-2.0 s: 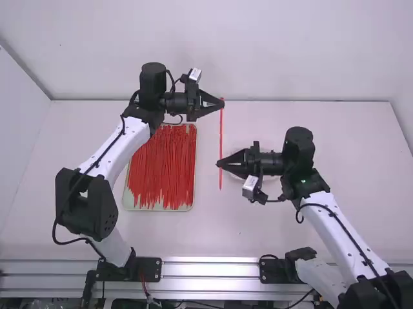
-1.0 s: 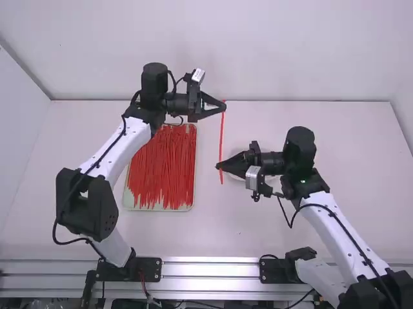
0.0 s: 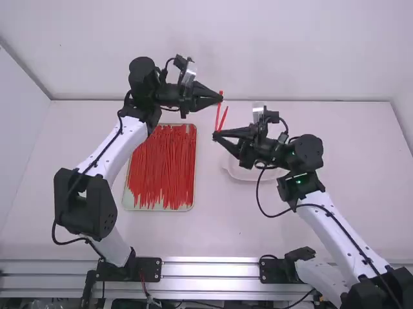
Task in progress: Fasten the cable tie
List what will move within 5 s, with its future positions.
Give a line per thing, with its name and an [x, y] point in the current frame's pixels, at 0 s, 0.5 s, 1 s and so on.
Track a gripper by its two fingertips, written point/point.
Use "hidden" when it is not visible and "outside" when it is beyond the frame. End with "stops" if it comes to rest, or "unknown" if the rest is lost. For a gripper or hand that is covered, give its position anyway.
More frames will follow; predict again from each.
red cable tie: [220, 117] [215, 123] [212, 126] [213, 128] [213, 131] [212, 132] [215, 134] stops
robot's left gripper: [222, 98]/[222, 98] [217, 105]/[217, 105] [216, 107]/[216, 107] [216, 107]/[216, 107] [216, 107]/[216, 107] [218, 114]/[218, 114] [224, 117]/[224, 117] stops
robot's right gripper: [215, 134]/[215, 134] [210, 137]/[210, 137] [202, 143]/[202, 143] [211, 143]/[211, 143] [209, 144]/[209, 144] [206, 145]/[206, 145] [206, 146]/[206, 146] [209, 144]/[209, 144] stops

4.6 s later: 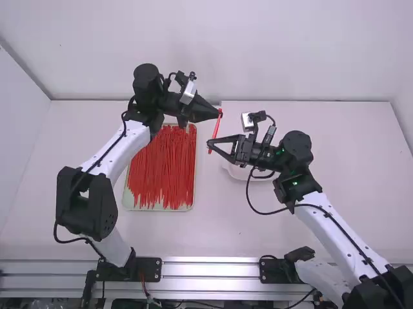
red cable tie: [216, 131] [217, 131] [218, 131] [218, 131] [219, 131] [220, 129] [222, 128] [223, 128] [225, 127] [227, 128] [227, 130]
robot's left gripper: [222, 115]/[222, 115] [223, 115]/[223, 115] [224, 116]/[224, 116] [225, 116]/[225, 116] [226, 116]/[226, 116] [226, 116]/[226, 116] [227, 116]/[227, 116] [228, 121]/[228, 121] [229, 118]/[229, 118] [229, 120]/[229, 120] [228, 125]/[228, 125]
robot's right gripper: [209, 143]/[209, 143] [209, 142]/[209, 142] [212, 140]/[212, 140] [213, 139]/[213, 139] [213, 139]/[213, 139] [214, 136]/[214, 136] [220, 132]/[220, 132] [224, 129]/[224, 129] [226, 128]/[226, 128] [231, 125]/[231, 125] [231, 126]/[231, 126]

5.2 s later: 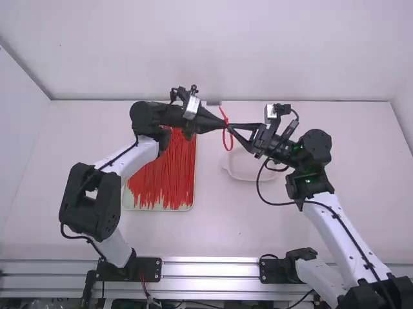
red cable tie: [226, 130] [223, 133] [223, 136] [226, 138] [228, 138] [237, 133] [232, 126] [227, 118] [223, 109] [229, 109] [231, 107]
robot's left gripper: [228, 126]/[228, 126] [225, 130]/[225, 130] [227, 132]/[227, 132] [230, 135]/[230, 135] [232, 135]/[232, 135] [232, 142]/[232, 142] [230, 149]/[230, 149] [222, 148]/[222, 148] [211, 130]/[211, 130] [217, 130]/[217, 130] [220, 128]/[220, 128]
robot's right gripper: [230, 126]/[230, 126] [236, 118]/[235, 123] [232, 118]/[231, 125] [230, 119]/[230, 122] [232, 119]/[232, 119] [249, 109]/[249, 109] [263, 104]/[263, 104] [272, 96]/[268, 102] [260, 107]/[257, 116] [232, 115]/[232, 122] [227, 116]/[227, 120]

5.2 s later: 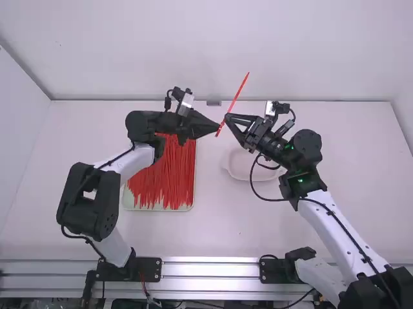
red cable tie: [232, 106] [236, 110] [239, 110] [241, 112] [248, 117] [257, 127] [263, 137] [264, 139] [266, 148] [265, 153] [261, 158]
robot's left gripper: [220, 127]/[220, 127] [224, 130]/[224, 130] [224, 127]/[223, 129] [200, 100]/[199, 118] [198, 109]/[200, 112] [191, 133]/[200, 133] [190, 145]/[199, 147] [189, 147]/[199, 151] stops
robot's right gripper: [227, 116]/[227, 120] [227, 118]/[227, 118] [226, 119]/[226, 119] [233, 121]/[233, 121] [240, 125]/[240, 125] [249, 134]/[249, 134] [255, 143]/[255, 143] [256, 145]/[256, 145] [257, 154]/[257, 154] [256, 155]/[256, 155] [253, 153]/[259, 157]

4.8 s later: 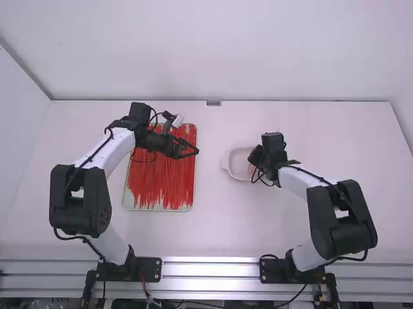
red cable tie: [264, 156] [256, 162] stops
robot's left gripper: [188, 147]/[198, 152] [188, 147]/[198, 152] [188, 147]/[198, 151] [187, 141]/[198, 147] [176, 129]/[193, 134] [165, 127]/[186, 129] [165, 127]/[186, 129] [153, 121]/[172, 122] [140, 118]/[155, 119] [129, 124]/[135, 125] [133, 155]/[133, 155]
robot's right gripper: [254, 154]/[257, 156] [251, 151]/[261, 159] [245, 144]/[264, 157] [250, 139]/[272, 150] [255, 146]/[281, 152] [255, 150]/[281, 156] [253, 150]/[280, 156] [275, 147]/[297, 151] [290, 164]/[304, 165] [290, 182]/[294, 182] [296, 177]/[296, 177]

